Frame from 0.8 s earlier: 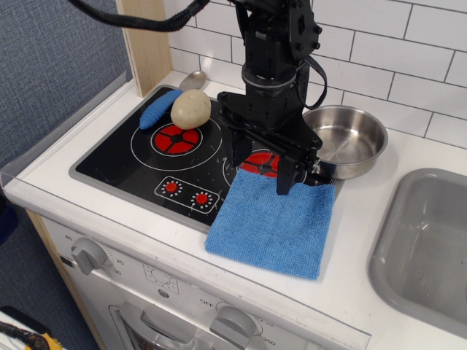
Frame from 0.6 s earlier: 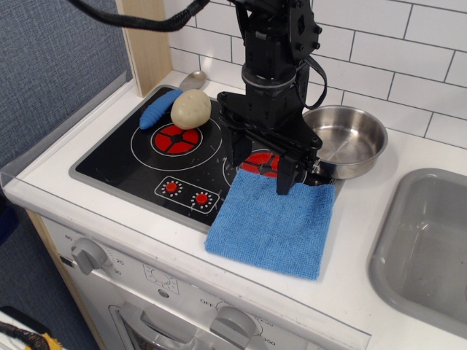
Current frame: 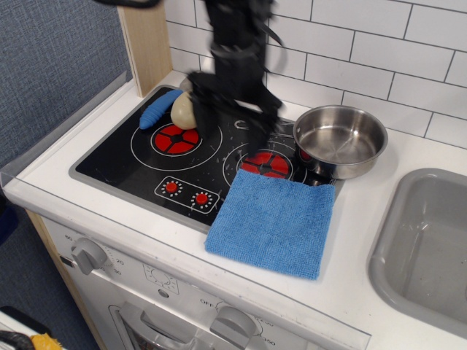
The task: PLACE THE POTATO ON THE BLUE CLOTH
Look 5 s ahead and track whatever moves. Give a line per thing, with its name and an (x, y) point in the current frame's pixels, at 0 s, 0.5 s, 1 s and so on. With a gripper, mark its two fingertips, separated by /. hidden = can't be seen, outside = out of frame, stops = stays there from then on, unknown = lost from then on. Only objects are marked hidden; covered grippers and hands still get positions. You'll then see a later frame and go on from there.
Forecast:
beige potato: (191, 109) (191, 109) (191, 109) (194, 109) (196, 109) (208, 96) (263, 106) (280, 168) (291, 207) (293, 210) (295, 211)
black robot gripper: (205, 135)/(255, 153) (171, 95)/(215, 108) (173, 98)/(215, 111) (172, 109)/(212, 122) (173, 114)/(212, 125) (183, 98)/(226, 112) (233, 104)/(284, 129) (251, 165)/(298, 193) (263, 205)/(307, 234) (262, 192)/(309, 223) (260, 176)/(312, 208)

